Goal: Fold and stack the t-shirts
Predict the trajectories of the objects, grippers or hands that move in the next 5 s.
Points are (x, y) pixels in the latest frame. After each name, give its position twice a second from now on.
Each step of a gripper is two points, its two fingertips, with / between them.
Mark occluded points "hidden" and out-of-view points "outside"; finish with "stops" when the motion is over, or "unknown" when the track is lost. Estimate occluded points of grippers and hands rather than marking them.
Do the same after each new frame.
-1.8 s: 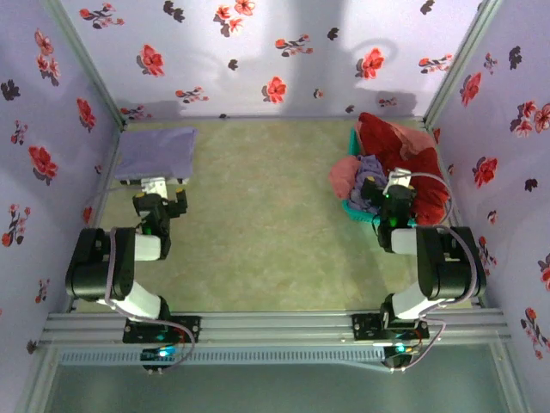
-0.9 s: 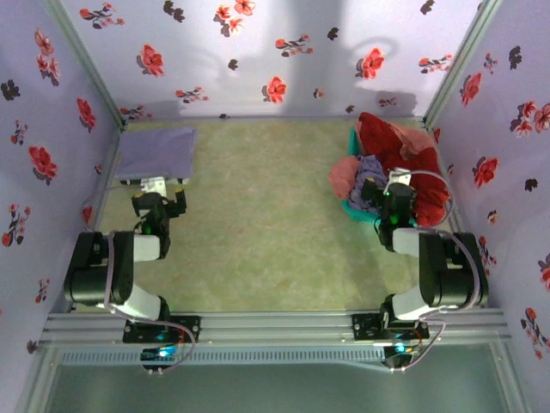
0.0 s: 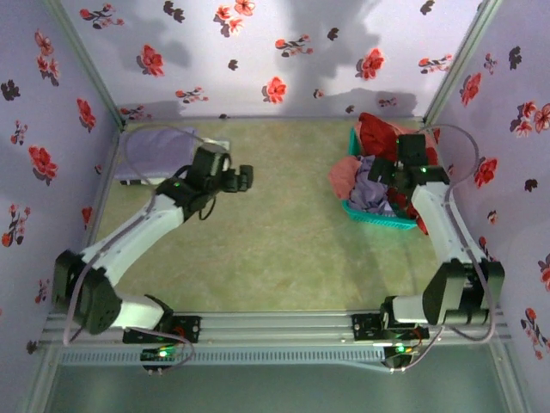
purple t-shirt with white print: (371, 185) (371, 185) (353, 183) (335, 181) (316, 179) (303, 197) (293, 210) (298, 202) (302, 196) (302, 193) (300, 179)
robot's left gripper: (213, 169)/(245, 170) (241, 177)/(272, 180) (246, 182)/(276, 184) (235, 186)/(265, 185) (204, 197)/(234, 189) (182, 222)/(210, 212) (231, 211)/(251, 212) (253, 188)/(254, 188) (248, 180)/(262, 186) (262, 174)/(275, 182) (263, 162)/(263, 162)
robot's right gripper: (378, 173)/(407, 183) (368, 175)/(384, 180) (372, 181)/(373, 181) (376, 137)/(377, 137) (316, 117)/(317, 117) (260, 170)/(260, 170) (263, 159)/(264, 159) (292, 136)/(292, 136) (293, 122)/(294, 122) (296, 122)/(296, 122) (306, 119)/(306, 119)

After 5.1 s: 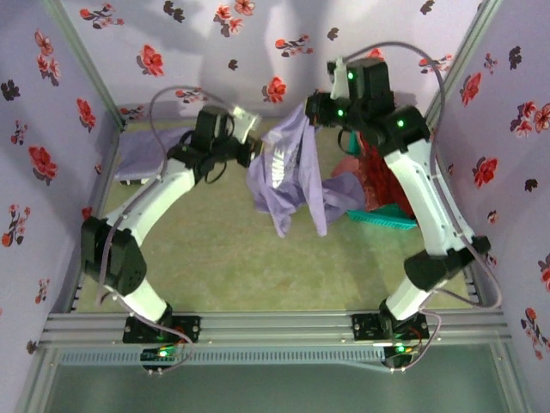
purple t-shirt with white print: (299, 176) (277, 199) (254, 222) (246, 223) (239, 225) (239, 225) (239, 225) (239, 225) (235, 221) (232, 222) (233, 226)
robot's left gripper: (260, 144)/(261, 145) (227, 124)/(228, 124) (186, 199)/(186, 199) (157, 214)/(174, 213) (150, 194)/(173, 194) (192, 179)/(207, 181) (199, 176)/(210, 177) (207, 183)/(213, 184) (200, 176)/(201, 176) (152, 201)/(153, 201) (145, 213)/(145, 213)
robot's right gripper: (307, 106)/(308, 106) (277, 139)/(278, 139) (271, 217)/(297, 219) (293, 213)/(316, 217) (300, 191)/(318, 194) (299, 186)/(316, 189) (302, 178)/(319, 181) (302, 175)/(320, 178) (301, 175)/(318, 178) (292, 183)/(308, 186) (304, 185)/(319, 188)

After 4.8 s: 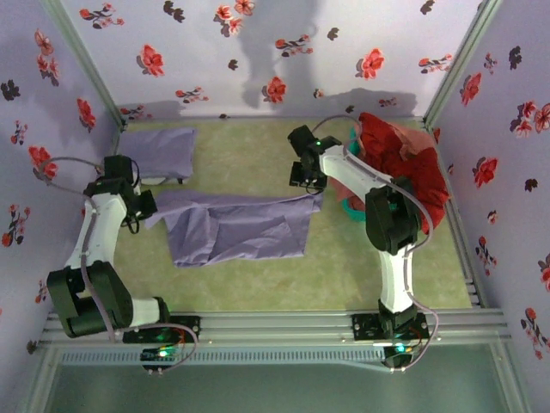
purple t-shirt with white print: (233, 226) (233, 226) (233, 226) (233, 225) (234, 212) (215, 179) (246, 155) (233, 171) (220, 188) (228, 198) (236, 208)
robot's left gripper: (144, 214)/(145, 213) (145, 213)/(145, 213) (146, 213)/(146, 213) (144, 207)/(145, 207) (128, 161)/(129, 160) (95, 92)/(96, 92) (76, 46)/(76, 45) (48, 76)/(49, 76) (54, 82)/(55, 82) (149, 99)/(149, 99) (177, 122)/(194, 114)
robot's right gripper: (298, 184)/(313, 186) (307, 185)/(321, 188) (310, 194)/(315, 195) (313, 186)/(314, 186) (318, 155)/(319, 155) (354, 120)/(355, 120) (395, 82)/(396, 82) (414, 93)/(415, 93) (389, 100)/(389, 100) (326, 131)/(327, 131) (308, 133)/(327, 137)

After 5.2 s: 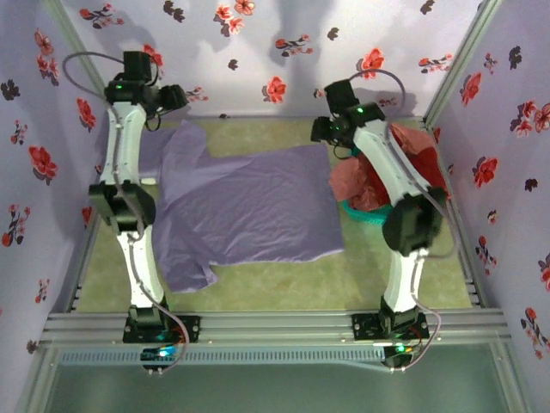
robot's left gripper: (161, 110)/(181, 101) (178, 198)/(200, 193) (184, 232)/(204, 226) (183, 235)/(203, 229) (179, 235)/(199, 228) (178, 236)/(198, 229) (177, 237)/(197, 230) (174, 237)/(194, 229) stops
robot's right gripper: (318, 136)/(339, 140) (328, 230)/(351, 235) (329, 250)/(344, 252) (322, 242)/(334, 244) (313, 224)/(323, 225) (316, 231)/(328, 231) (301, 220)/(313, 220) (300, 209)/(320, 209) (332, 232)/(341, 232) (328, 223)/(336, 223) (330, 226)/(339, 225)

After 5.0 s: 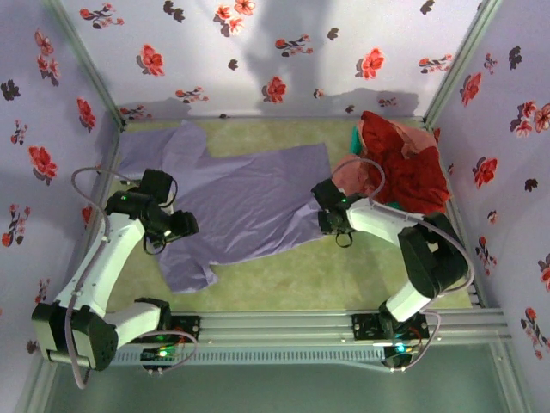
robot's left gripper: (172, 239)/(192, 231) (172, 239)/(192, 231) (171, 240)/(191, 232) (168, 240)/(189, 232) (167, 245)/(188, 237) (165, 255)/(186, 247) (160, 268)/(180, 262) (153, 270)/(167, 260) (161, 275)/(172, 266) (171, 276)/(172, 275) (159, 267)/(159, 266)
robot's right gripper: (330, 226)/(339, 225) (317, 205)/(328, 204) (331, 204)/(343, 203) (321, 222)/(333, 221) (318, 229)/(330, 229) (323, 233)/(323, 233) (332, 242)/(333, 242) (329, 249)/(330, 249) (326, 247)/(327, 247) (327, 245)/(328, 245) (331, 262)/(332, 262)

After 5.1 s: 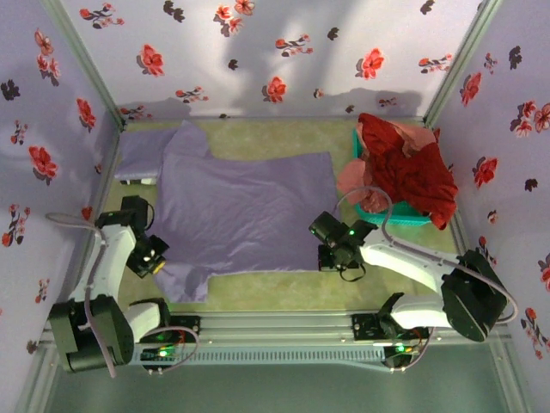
purple t-shirt with white print: (238, 217) (238, 217) (238, 210) (239, 203) (238, 197) stops
robot's left gripper: (157, 267)/(158, 267) (156, 264)/(157, 264) (160, 237)/(160, 237) (164, 220)/(164, 220) (164, 219)/(165, 218) (159, 209)/(159, 209) (162, 216)/(163, 215) stops
robot's right gripper: (331, 264)/(331, 264) (335, 262)/(336, 262) (332, 242)/(333, 242) (330, 226)/(330, 226) (326, 208)/(337, 204) (326, 210)/(335, 208) (318, 222)/(325, 221) (325, 202)/(334, 200) (319, 211)/(331, 207) (317, 208)/(326, 199) (320, 208)/(328, 200)

